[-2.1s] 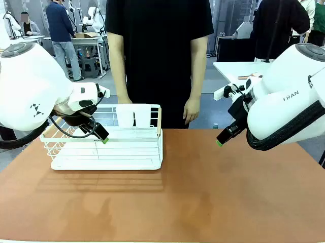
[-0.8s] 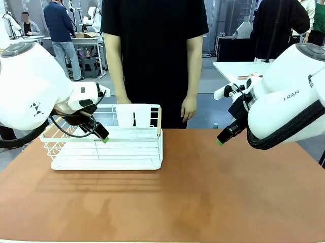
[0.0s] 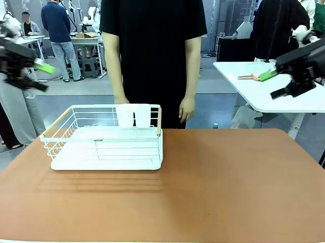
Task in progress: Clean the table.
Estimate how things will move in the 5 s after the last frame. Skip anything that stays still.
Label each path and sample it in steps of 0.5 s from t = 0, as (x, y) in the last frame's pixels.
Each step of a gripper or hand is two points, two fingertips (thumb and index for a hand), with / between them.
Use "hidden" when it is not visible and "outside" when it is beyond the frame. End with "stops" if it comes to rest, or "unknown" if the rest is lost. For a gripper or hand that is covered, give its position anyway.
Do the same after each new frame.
pink lint roller: (252, 77) (252, 77) (252, 77) (252, 77) (252, 77) (255, 72) (239, 68) (203, 69) (195, 70) (214, 77) (252, 84)
hand on the left: (130, 113)/(127, 122) (132, 113)/(129, 122) (133, 114)/(131, 122) (134, 114)/(133, 123) (159, 115)/(157, 122) (188, 107)/(186, 112) (210, 86)/(210, 91) (205, 62)/(206, 67) (169, 77)/(167, 82) (140, 105)/(137, 112) (138, 108)/(135, 116)
hand on the right: (180, 117)/(181, 123) (182, 117)/(183, 122) (185, 113)/(186, 117) (188, 105)/(190, 110) (236, 74)/(240, 76) (248, 67)/(251, 70) (241, 61)/(242, 66) (205, 61)/(206, 66) (192, 66)/(190, 72) (217, 73)/(213, 80) (253, 79)/(246, 88)
robot's left gripper: (51, 75)/(47, 91) outside outside outside stops
robot's right gripper: (271, 97)/(262, 79) (324, 110)/(323, 84) outside stops

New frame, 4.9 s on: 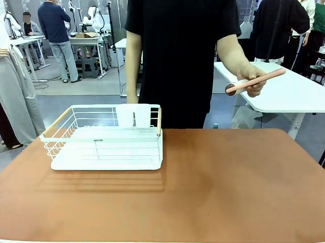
pink lint roller: (252, 84) (252, 88) (252, 88) (249, 87) (248, 87) (250, 87) (251, 87) (253, 90) (255, 90) stops
hand on the left: (138, 108)/(135, 115) (141, 108)/(137, 116) (137, 109)/(134, 117) (133, 110)/(130, 118) (132, 110)/(129, 119) (133, 110)/(130, 119) (133, 110)/(130, 119) (133, 110)/(130, 119) (133, 110)/(130, 119) (133, 110)/(130, 119) (130, 111)/(127, 120)
hand on the right: (252, 78)/(246, 88) (254, 82)/(247, 91) (254, 83)/(247, 92) (250, 81)/(243, 91) (249, 81)/(243, 91) (252, 81)/(245, 91) (253, 82)/(246, 92) (255, 84)/(248, 94) (256, 84)/(249, 95) (257, 84)/(250, 95) (244, 93)/(239, 102)
robot's right gripper: outside outside outside outside (300, 92)/(289, 65) (281, 91)/(273, 62) (274, 95)/(266, 68) (271, 96)/(264, 73) (268, 92)/(264, 80) (266, 90)/(264, 84) (266, 90)/(264, 84)

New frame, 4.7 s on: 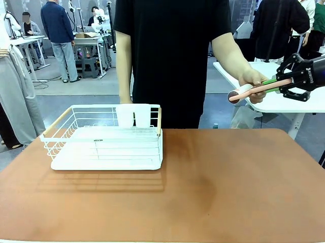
white wire dish rack: (105, 137) (105, 137) (105, 137) (108, 130) (113, 119) (118, 108) (136, 97) (154, 90) (156, 90) (145, 82) (154, 80)
pink lint roller: (256, 91) (256, 91) (256, 91) (256, 91) (256, 91) (256, 91) (256, 91) (256, 91) (253, 90) (232, 89) (210, 106)
hand on the left: (133, 110)/(130, 119) (128, 112)/(125, 121) (123, 114)/(120, 124) (113, 108)/(111, 119) (100, 97)/(100, 111) (87, 86)/(90, 102) (93, 78)/(97, 94) (109, 74)/(111, 90) (114, 75)/(116, 89) (107, 71)/(109, 84) (117, 67)/(118, 82)
hand on the right: (257, 84)/(251, 95) (236, 99)/(232, 108) (214, 114)/(213, 120) (201, 115)/(201, 123) (194, 105)/(194, 119) (187, 96)/(186, 114) (194, 87)/(190, 101) (205, 81)/(196, 90) (200, 78)/(191, 89) (185, 71)/(179, 82) (194, 68)/(190, 81)
robot's right gripper: (266, 89)/(265, 85) (266, 90)/(264, 84) (266, 90)/(264, 84) (266, 90)/(264, 84) (266, 90)/(264, 84) (266, 90)/(264, 84) (266, 90)/(264, 84) (266, 90)/(264, 84) (265, 88)/(263, 82) (235, 86)/(233, 81) (219, 101)/(216, 97)

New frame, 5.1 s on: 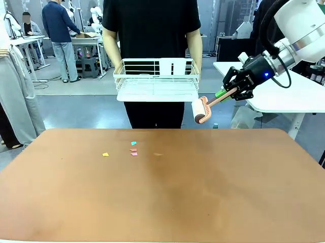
pink lint roller: (210, 105) (201, 114) (188, 124) (173, 132) (166, 136) (159, 140) (147, 144) (117, 148) (102, 143) (116, 131) (138, 125)
robot's right gripper: (220, 101)/(217, 97) (219, 102)/(216, 98) (194, 123)/(191, 119) (181, 129)/(178, 126) (176, 132)/(173, 129) (168, 140)/(165, 137) (158, 141)/(155, 138) (125, 144)/(122, 140) (109, 141)/(106, 137) (118, 124)/(115, 120) (167, 122)/(163, 118)

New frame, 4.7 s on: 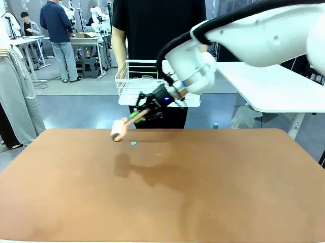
pink lint roller: (126, 125) (146, 125) (166, 124) (185, 124) (182, 130) (173, 133) (154, 133) (139, 133) (136, 130) (132, 128) (135, 123)
red paper scrap: hidden hidden hidden hidden hidden hidden (154, 134) hidden hidden (120, 128) (124, 124)
pink paper scrap: hidden hidden hidden hidden hidden hidden (153, 137) hidden hidden (119, 132) (123, 128)
robot's right gripper: (135, 121)/(132, 118) (182, 121)/(179, 118) (195, 119)/(192, 116) (193, 119)/(190, 116) (190, 126)/(186, 123) (182, 129)/(179, 126) (160, 130)/(156, 127) (144, 130)/(140, 127) (139, 129)/(135, 127) (137, 129)/(134, 126) (144, 113)/(140, 110)

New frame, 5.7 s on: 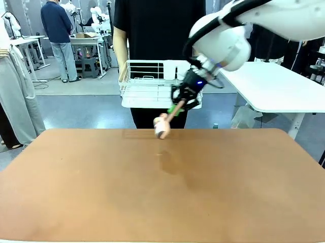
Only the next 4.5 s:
white wire dish rack: (161, 85) (161, 85) (161, 85) (158, 87) (156, 89) (153, 91) (154, 114) (156, 135) (158, 141) (158, 141)
pink lint roller: (167, 121) (233, 126) (264, 138) (268, 141) stops
yellow paper scrap: (155, 123) (222, 126) (251, 138) (255, 140) stops
red paper scrap: (155, 126) (223, 130) (253, 142) (257, 144) stops
pink paper scrap: (155, 130) (225, 135) (256, 148) (259, 151) stops
hand on the left: (124, 71)/(124, 85) (123, 71)/(124, 85) (123, 71)/(123, 85) (120, 73)/(120, 87) (115, 75)/(116, 89) (111, 77)/(112, 91) (106, 99)/(105, 112) (105, 115)/(101, 127) (113, 116)/(109, 127) (126, 112)/(124, 120)
hand on the right: (200, 71)/(194, 82) (199, 71)/(194, 82) (199, 72)/(194, 83) (197, 73)/(192, 84) (194, 74)/(191, 86) (192, 75)/(189, 88) (201, 96)/(200, 110) (209, 115)/(212, 129) (209, 120)/(214, 132) (203, 114)/(204, 122)
robot's right gripper: (173, 115)/(169, 112) (248, 116)/(243, 115) (276, 127)/(270, 127) (277, 130)/(271, 129) stops

